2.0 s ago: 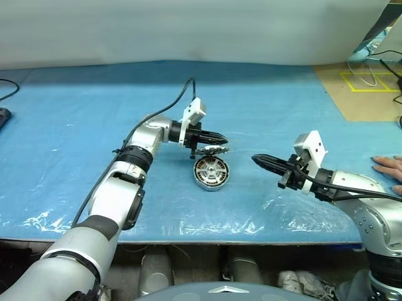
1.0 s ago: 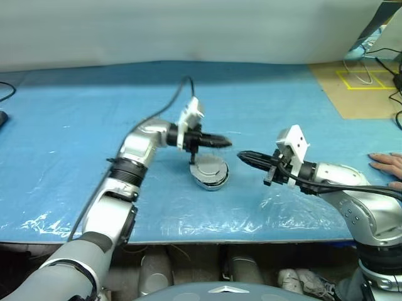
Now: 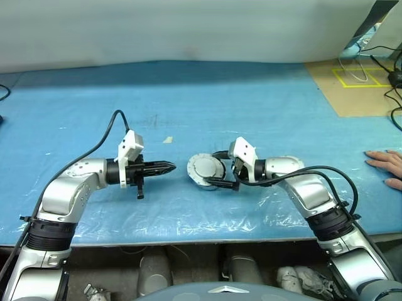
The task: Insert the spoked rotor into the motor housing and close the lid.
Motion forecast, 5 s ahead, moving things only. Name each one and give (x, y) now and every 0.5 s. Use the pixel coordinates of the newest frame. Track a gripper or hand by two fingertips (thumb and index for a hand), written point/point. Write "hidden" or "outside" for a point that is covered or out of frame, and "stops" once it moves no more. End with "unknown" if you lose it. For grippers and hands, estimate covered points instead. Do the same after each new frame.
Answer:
round silver motor housing: (208, 173) (207, 172) (212, 167) (212, 173) (214, 172) (214, 170) (214, 169) (216, 170) (213, 176) stops
round silver motor lid: (205, 169) (204, 169) (212, 162) (212, 169) (216, 167) (216, 166) (215, 166) (217, 167) (213, 173) stops
left gripper: (176, 166)/(175, 167) (175, 165)/(175, 167) (182, 166)/(182, 169) (182, 167)/(182, 169) (185, 166)/(185, 169) (187, 166)/(186, 169) (188, 165)/(187, 168) (187, 163)/(187, 166) (202, 170)/(201, 172) (198, 174)/(197, 177) (202, 175)/(201, 178)
right gripper: (203, 179)/(211, 155) (201, 178)/(207, 157) (210, 168)/(217, 150) (209, 176)/(216, 157) (214, 175)/(220, 156) (213, 173)/(219, 154) (212, 173)/(218, 154) (214, 174)/(220, 156) (211, 182)/(216, 161) (210, 183)/(215, 162) (209, 188)/(215, 162)

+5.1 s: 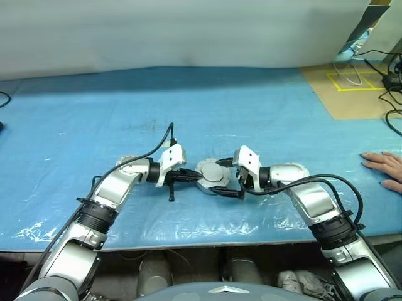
round silver motor housing: (212, 177) (214, 178) (213, 178) (210, 178) (212, 180) (209, 178) (215, 147) (199, 132) (198, 136) (199, 135) (193, 144)
round silver motor lid: (212, 174) (214, 176) (213, 175) (210, 175) (212, 178) (209, 176) (215, 144) (200, 129) (198, 134) (199, 134) (193, 142)
left gripper: (203, 176)/(203, 178) (204, 176)/(203, 178) (202, 177)/(201, 179) (195, 180)/(195, 182) (192, 184)/(191, 186) (189, 179)/(188, 181) (175, 168)/(174, 170) (180, 150)/(186, 156) (197, 145)/(195, 149) (203, 139)/(200, 146) (198, 133)/(194, 143)
right gripper: (209, 189)/(215, 162) (217, 175)/(225, 159) (237, 161)/(240, 170) (219, 175)/(224, 182) (213, 170)/(217, 179) (210, 167)/(214, 177) (222, 136)/(222, 152) (208, 119)/(209, 135) (205, 124)/(207, 138) (206, 124)/(208, 139) (199, 131)/(201, 145)
human hand: (380, 182)/(361, 163) (386, 186)/(367, 165) (386, 185)/(367, 164) (384, 184)/(365, 163) (388, 186)/(368, 165) (383, 182)/(364, 162) (389, 184)/(369, 164) (391, 186)/(372, 165) (390, 186)/(371, 164) (390, 186)/(371, 165) (394, 189)/(375, 167)

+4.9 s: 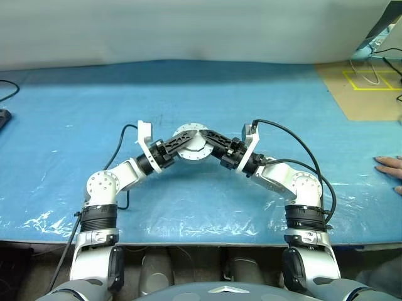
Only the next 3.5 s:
round silver motor housing: (193, 143) (194, 147) (195, 148) (177, 138) (155, 127) (148, 132) (141, 136) (138, 139)
round silver motor lid: (193, 141) (194, 145) (195, 146) (177, 137) (155, 125) (148, 130) (141, 134) (138, 136)
left gripper: (197, 131)/(194, 142) (199, 140)/(195, 149) (197, 139)/(194, 149) (179, 130)/(176, 140) (156, 119)/(155, 129) (139, 120)/(147, 127) (122, 121)/(139, 126) (119, 124)/(143, 127)
right gripper: (199, 130)/(201, 145) (200, 134)/(202, 148) (200, 132)/(203, 148) (206, 131)/(208, 142) (214, 131)/(215, 134) (218, 131)/(229, 130) (223, 132)/(242, 126) (234, 135)/(259, 129)

